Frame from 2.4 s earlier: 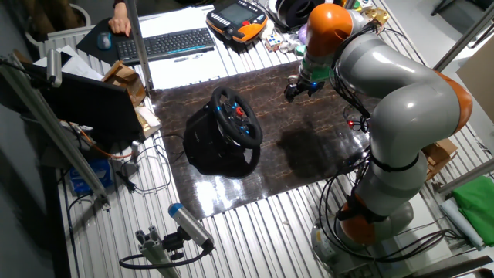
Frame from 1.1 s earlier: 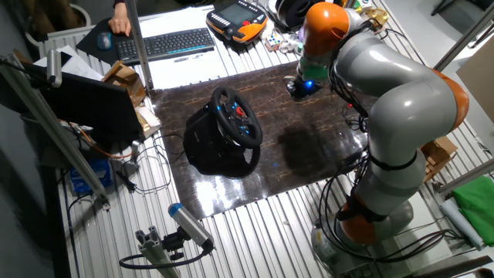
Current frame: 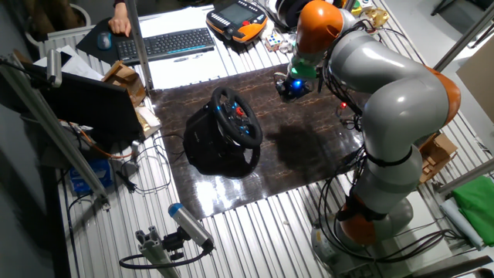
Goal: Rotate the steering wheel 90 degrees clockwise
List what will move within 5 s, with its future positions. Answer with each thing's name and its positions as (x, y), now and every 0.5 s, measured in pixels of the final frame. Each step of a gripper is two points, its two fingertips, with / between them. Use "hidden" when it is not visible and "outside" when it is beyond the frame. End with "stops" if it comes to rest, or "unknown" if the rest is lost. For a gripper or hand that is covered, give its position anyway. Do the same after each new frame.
black two-finger gripper: (283, 97)/(286, 100) (281, 99)/(284, 101) (280, 99)/(283, 101) (279, 98)/(282, 101) (279, 98)/(282, 100) (279, 99)/(282, 101) (279, 100)/(283, 102) (275, 99)/(278, 101) (268, 98)/(271, 100) (260, 100)/(263, 102) (255, 101)/(258, 103)

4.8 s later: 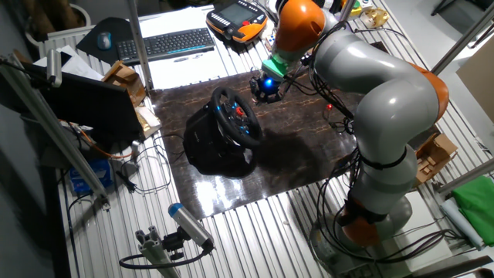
black two-finger gripper: (255, 101)/(258, 103) (255, 101)/(258, 103) (255, 101)/(258, 103) (253, 101)/(256, 103) (246, 102)/(249, 104) (238, 103)/(242, 105) (236, 104)/(239, 105) (235, 104)/(238, 106) (235, 104)/(238, 106) (233, 103)/(236, 105) (229, 102)/(232, 103)

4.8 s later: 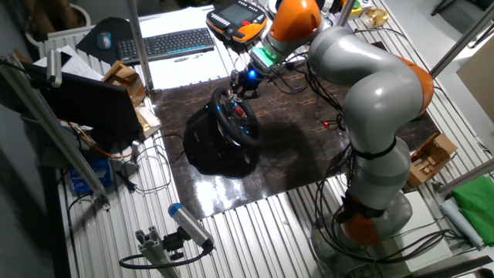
black two-finger gripper: (231, 102)/(234, 103) (225, 101)/(228, 103) (221, 97)/(233, 106) (215, 93)/(237, 108) (212, 94)/(234, 108) (211, 94)/(232, 109) (210, 96)/(232, 110) (210, 97)/(232, 110) stops

